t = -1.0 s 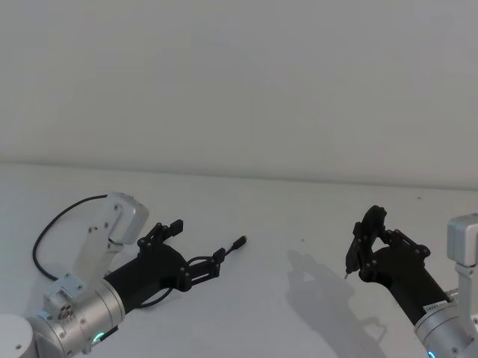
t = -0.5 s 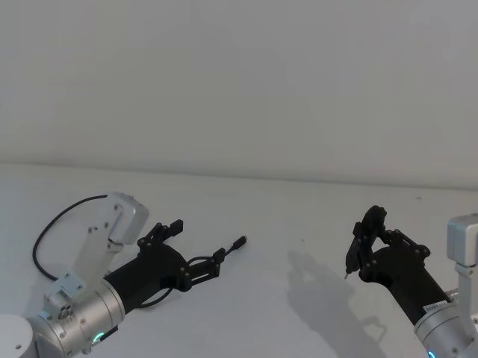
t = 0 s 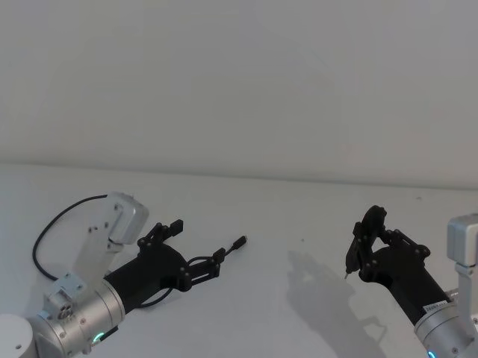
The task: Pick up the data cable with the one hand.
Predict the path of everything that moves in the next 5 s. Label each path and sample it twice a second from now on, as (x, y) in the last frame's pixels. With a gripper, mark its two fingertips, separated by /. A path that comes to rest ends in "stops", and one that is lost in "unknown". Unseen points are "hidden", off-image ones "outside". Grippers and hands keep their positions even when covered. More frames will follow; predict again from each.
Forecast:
left gripper: (180, 225)/(222, 252) (180, 225)/(222, 252) (183, 232)/(223, 260) (174, 233)/(212, 260) (165, 233)/(202, 260) (168, 236)/(203, 263) (178, 240)/(211, 266) (182, 243)/(213, 267) (186, 246)/(210, 266) (192, 251)/(207, 264) (197, 255)/(204, 262)

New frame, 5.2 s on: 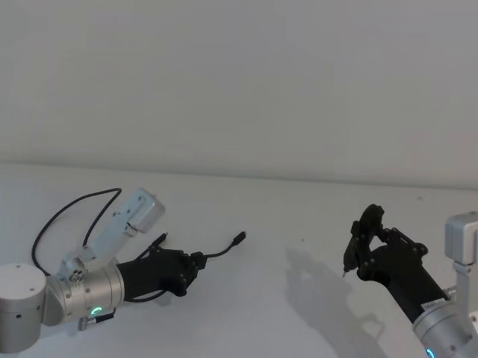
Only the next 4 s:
black data cable: (132, 245) (138, 247) (144, 249) stops
black test pen: (361, 238) (340, 224) (319, 209) (303, 201) (294, 204) stops
left gripper: (199, 257)/(203, 261) (208, 260)/(211, 265) (216, 263)/(219, 269) stops
right gripper: (356, 227)/(373, 225) (334, 213)/(351, 211) (313, 199)/(329, 197) (296, 191)/(312, 189) (287, 194)/(304, 191) (283, 195)/(299, 193) (284, 193)/(301, 191) stops

